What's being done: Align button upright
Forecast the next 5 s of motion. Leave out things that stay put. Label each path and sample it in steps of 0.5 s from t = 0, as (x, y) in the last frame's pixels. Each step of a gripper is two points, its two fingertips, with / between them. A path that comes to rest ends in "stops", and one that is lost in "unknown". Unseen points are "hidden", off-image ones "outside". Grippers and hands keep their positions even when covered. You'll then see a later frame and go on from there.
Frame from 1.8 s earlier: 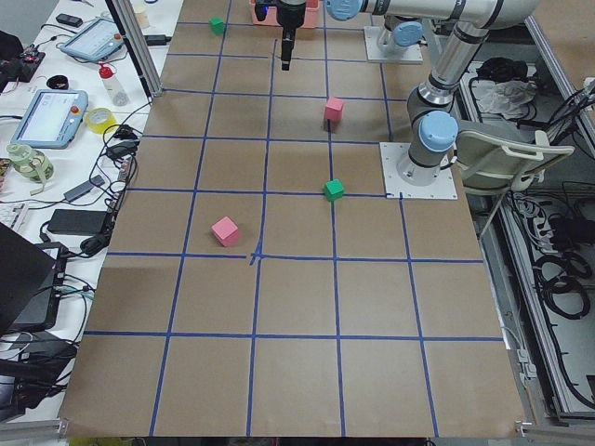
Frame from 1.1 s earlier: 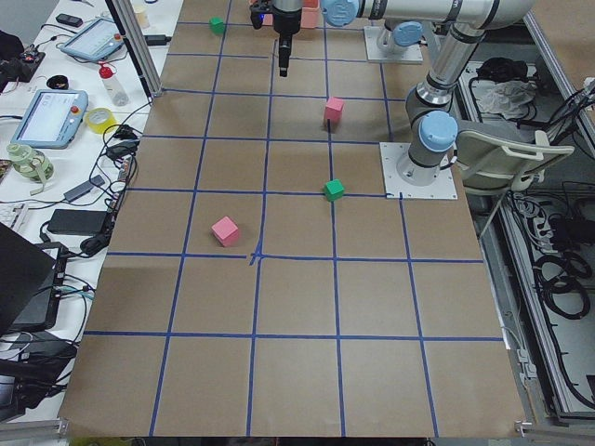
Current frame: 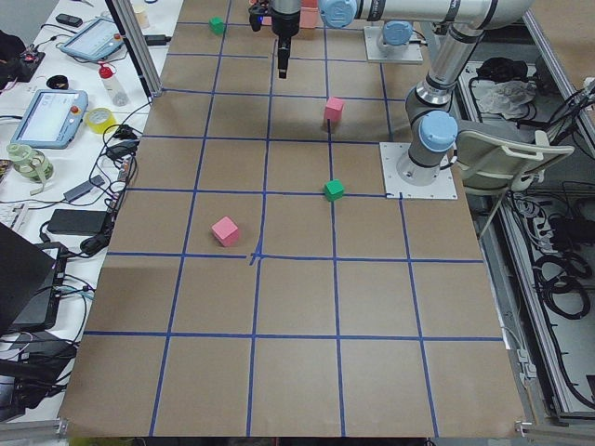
robot's right gripper: outside outside outside outside outside (277, 2)/outside (277, 8)/outside (278, 9)/(275, 0) (278, 11)/(277, 2) stops

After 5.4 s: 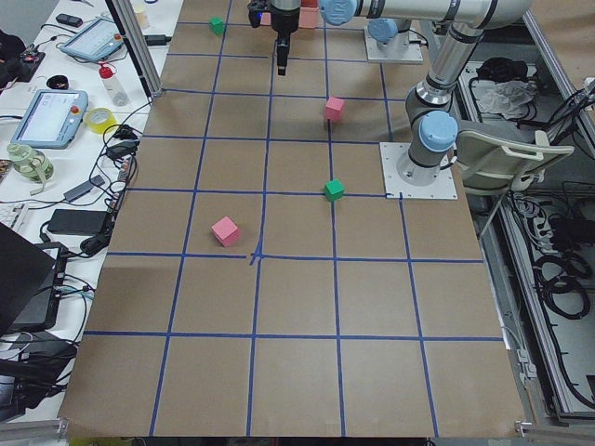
yellow-capped push button: hidden hidden hidden hidden hidden hidden (263, 10) (264, 37) (264, 65) (265, 88) (268, 91)
robot's left gripper: (282, 76)/(284, 58) (284, 71)/(285, 52) (282, 69)/(283, 49) (281, 66)/(282, 46) (281, 65)/(282, 46) (281, 65)/(282, 46) (281, 65)/(283, 45) (281, 66)/(283, 46) (281, 66)/(283, 46) (278, 68)/(280, 49) (265, 73)/(269, 55)
robot's right gripper: (278, 16)/(277, 6) (279, 15)/(279, 9) (279, 13)/(279, 9) (278, 9)/(277, 4) outside outside (256, 12)/(257, 7) (254, 54)/(254, 49) (261, 83)/(260, 77) (260, 93)/(259, 88) (263, 96)/(262, 91)

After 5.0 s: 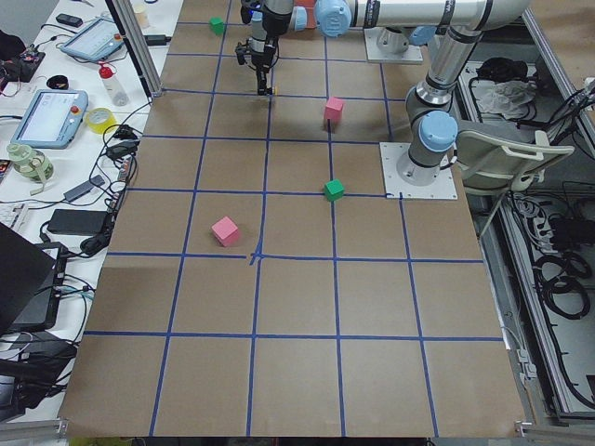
robot's left gripper: (266, 73)/(270, 54) (264, 73)/(269, 54) (269, 73)/(272, 54) (272, 77)/(273, 58) (273, 73)/(273, 55) (270, 77)/(271, 59) (273, 84)/(273, 67) (277, 93)/(276, 78) (277, 103)/(276, 88) (278, 106)/(277, 93) (277, 99)/(277, 92)
robot's right gripper: (263, 96)/(262, 90) (266, 98)/(265, 92) (269, 100)/(268, 95) (264, 95)/(262, 83) (266, 45)/(265, 34) outside outside outside outside outside outside

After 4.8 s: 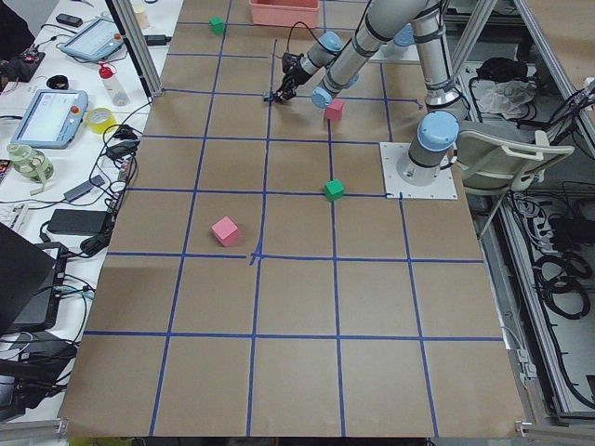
yellow-capped push button: (272, 97) (258, 84) (254, 76) (269, 74) hidden hidden hidden hidden (269, 87) stops
robot's left gripper: (278, 102)/(278, 94) (266, 89)/(266, 82) (259, 75)/(256, 67) (277, 69)/(268, 65) (274, 74)/(265, 73) (274, 77)/(265, 77) (274, 80)/(265, 80) (273, 83)/(258, 82) (267, 79)/(247, 69) (265, 68)/(254, 48) (269, 65)/(269, 44)

